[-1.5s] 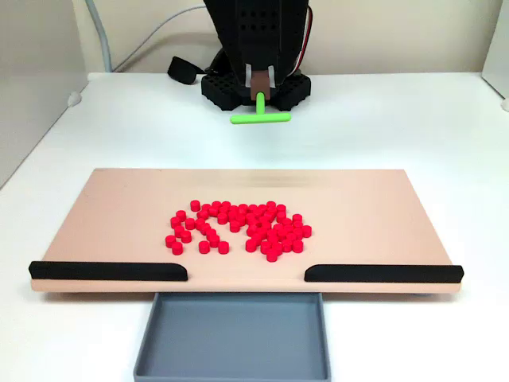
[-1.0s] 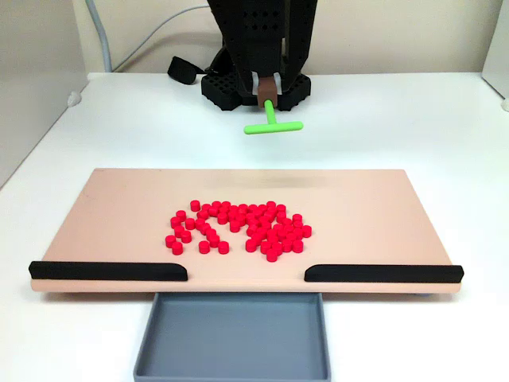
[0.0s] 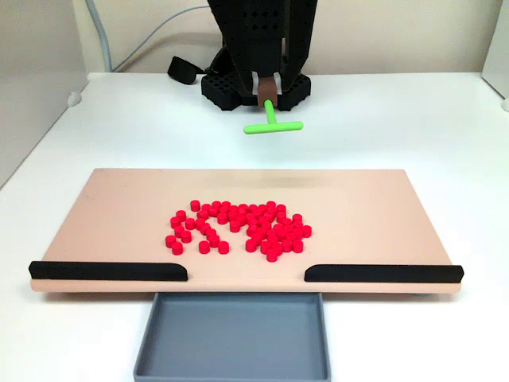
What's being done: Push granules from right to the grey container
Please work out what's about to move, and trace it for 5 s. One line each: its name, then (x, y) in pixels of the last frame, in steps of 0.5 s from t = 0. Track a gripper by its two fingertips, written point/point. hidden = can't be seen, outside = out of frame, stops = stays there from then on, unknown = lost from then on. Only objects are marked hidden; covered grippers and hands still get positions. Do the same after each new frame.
green T-shaped pusher with brown handle: (270, 108) (270, 109) (270, 109) (269, 110) (259, 109) (224, 107) (189, 102) (155, 112) (124, 150) (103, 166) (94, 183)
gripper: (255, 86)/(267, 86) (255, 86)/(267, 86) (255, 86)/(267, 86) (255, 87)/(267, 87) (244, 87)/(255, 87) (200, 87)/(211, 85) (157, 85)/(167, 82) (122, 100)/(131, 96) (76, 142)/(85, 137) (67, 159)/(76, 154) (51, 175)/(61, 169)

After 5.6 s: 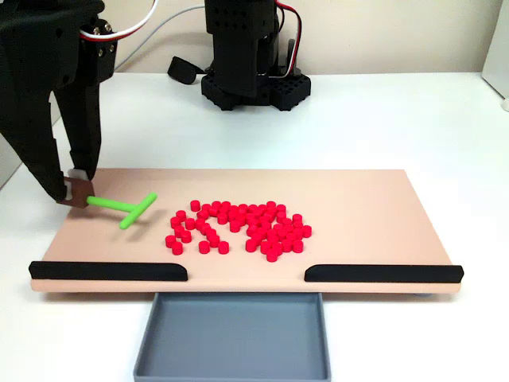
green T-shaped pusher with brown handle: (107, 203) (114, 214) (117, 218) (119, 220) (121, 221) (123, 222) (128, 224) (129, 224) (135, 225) (137, 225) (143, 226)
gripper: (65, 197)/(74, 191) (67, 206)/(75, 199) (78, 215)/(86, 208) (78, 215)/(86, 208) (81, 219)/(89, 211) (83, 220)/(91, 212) (90, 222)/(97, 215) (92, 223)/(99, 215) (96, 224)/(104, 216) (98, 225)/(105, 217) (103, 226)/(111, 218)

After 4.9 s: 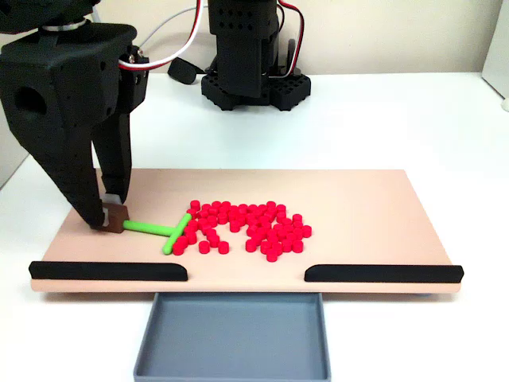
green T-shaped pusher with brown handle: (142, 226) (144, 227) (150, 229) (154, 230) (159, 231) (163, 232) (167, 234) (172, 236) (175, 236) (176, 237) (205, 183)
gripper: (102, 226)/(109, 218) (103, 226)/(111, 217) (108, 227)/(118, 218) (115, 228)/(124, 219) (118, 229)/(128, 220) (122, 228)/(133, 219) (128, 229)/(139, 220) (132, 230)/(144, 221) (136, 231)/(148, 221) (136, 230)/(148, 221) (116, 178)/(130, 171)

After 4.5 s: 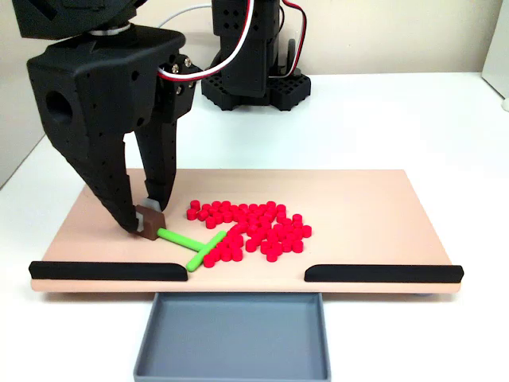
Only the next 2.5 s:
green T-shaped pusher with brown handle: (176, 237) (205, 183) (235, 129) (262, 114) (268, 111) (263, 111)
gripper: (136, 230)/(148, 221) (116, 178)/(130, 171) (207, 102)/(224, 101) (260, 96)/(276, 97) (258, 92)/(274, 93) (250, 92)/(266, 93)

